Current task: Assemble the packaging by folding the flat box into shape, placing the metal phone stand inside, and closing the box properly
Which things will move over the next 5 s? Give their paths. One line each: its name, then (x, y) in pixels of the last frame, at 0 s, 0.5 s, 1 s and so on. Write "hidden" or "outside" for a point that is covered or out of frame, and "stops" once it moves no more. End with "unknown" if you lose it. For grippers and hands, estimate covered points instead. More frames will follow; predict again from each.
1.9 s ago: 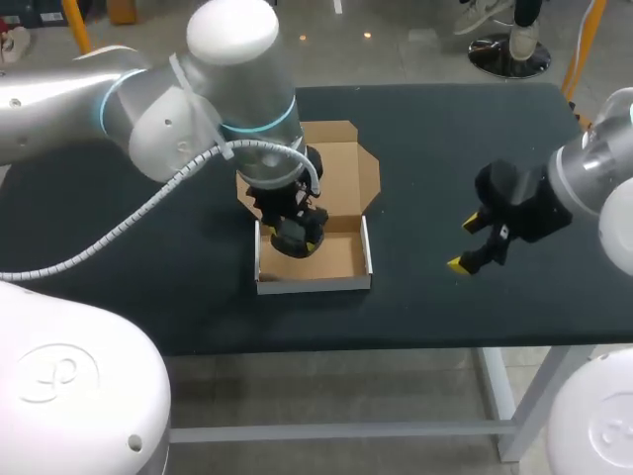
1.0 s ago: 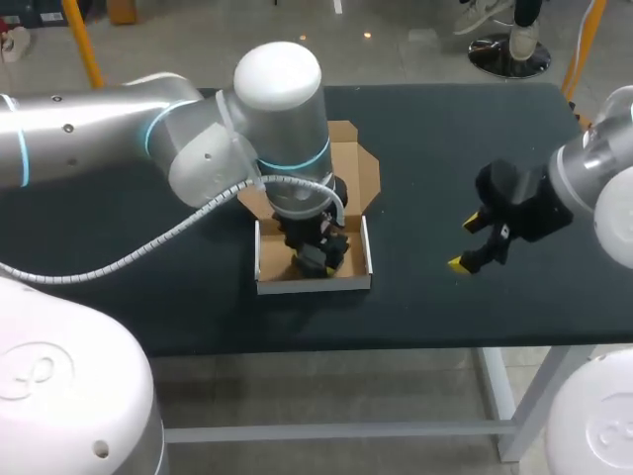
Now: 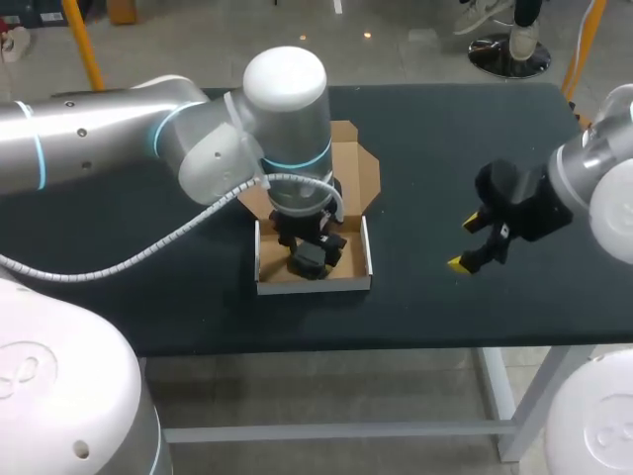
cardboard box: (311, 208) (311, 208) (311, 208) (311, 208) (311, 209) (313, 214) (314, 221) (313, 228) stops
dark metal phone stand: (314, 256) (314, 256) (314, 256) (314, 256) (315, 257) (316, 262) (316, 270) (315, 278) stops
robot's left gripper: (310, 255) (310, 251) (310, 250) (314, 250) (315, 258) (316, 275) (320, 294) (320, 300) (326, 275) (297, 247) (259, 219)

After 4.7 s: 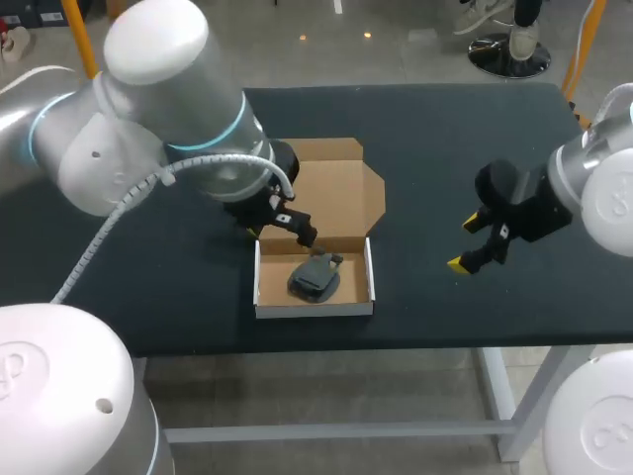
robot's left gripper: (280, 234) (251, 210) (245, 204) (229, 201) (222, 193) (221, 188) (239, 192) (254, 194) (263, 197) stops
robot's right gripper: (466, 243) (466, 244) (466, 244) (459, 235) (447, 210) (430, 194) (420, 179) (412, 166) (407, 162) stops

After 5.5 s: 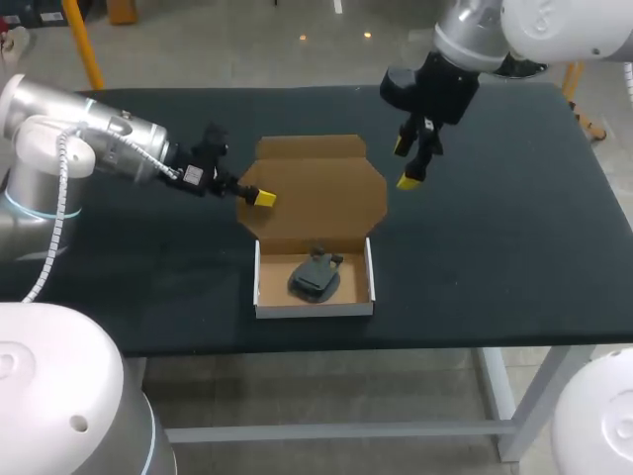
cardboard box: (313, 227) (313, 228) (313, 228) (313, 229) (312, 233) (313, 238) stops
robot's left gripper: (266, 196) (269, 194) (267, 198) (266, 198) (266, 201) (267, 209) stops
robot's right gripper: (404, 164) (402, 165) (401, 162) (400, 154) (395, 150) (391, 150) (388, 150) (370, 141) (335, 134) (327, 145) (320, 157)

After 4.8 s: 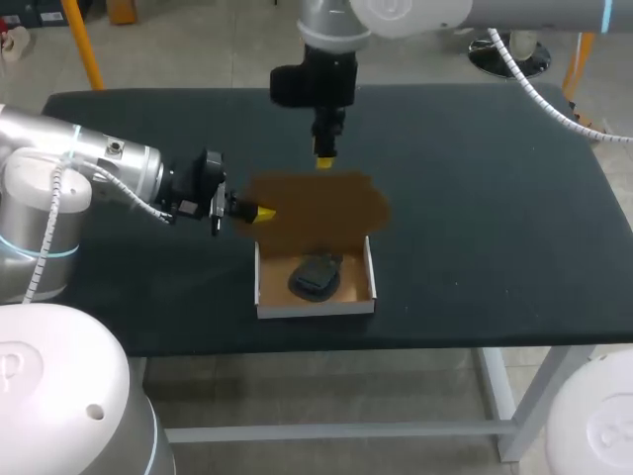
robot's right gripper: (323, 154) (320, 164) (316, 174) (315, 182) (313, 184) (312, 187) (311, 188) (307, 184) (320, 154) (326, 149) (335, 150)

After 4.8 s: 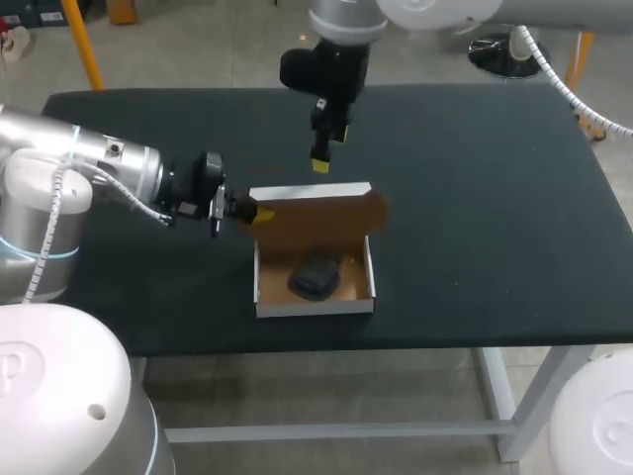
cardboard box: (313, 248) (313, 254) (313, 259) (313, 263) (312, 266) (311, 273) (312, 276) stops
robot's left gripper: (266, 211) (266, 218) (267, 224) (267, 227) (267, 227) (266, 236) (266, 240) (265, 246) (264, 254) (265, 259) (264, 262)
robot's right gripper: (332, 149) (340, 148) (349, 158) (355, 164) (356, 165) (369, 180) (377, 186) (384, 211) (374, 234) (377, 245) (374, 252)

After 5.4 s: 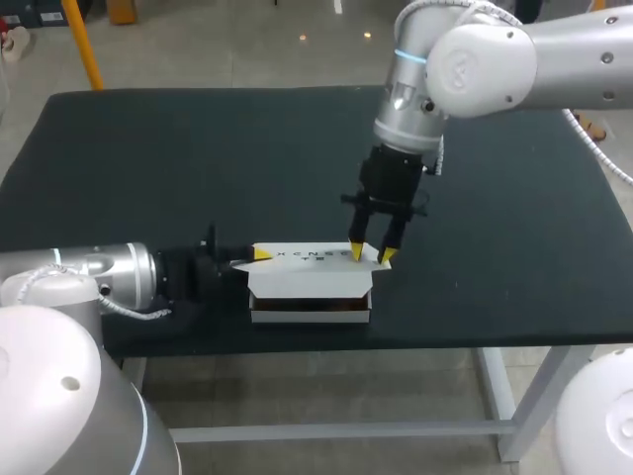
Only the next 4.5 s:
robot's left gripper: (263, 262) (252, 261) (220, 263) (196, 240) (207, 233) (213, 214) (227, 207) (232, 203) (234, 208) (241, 227)

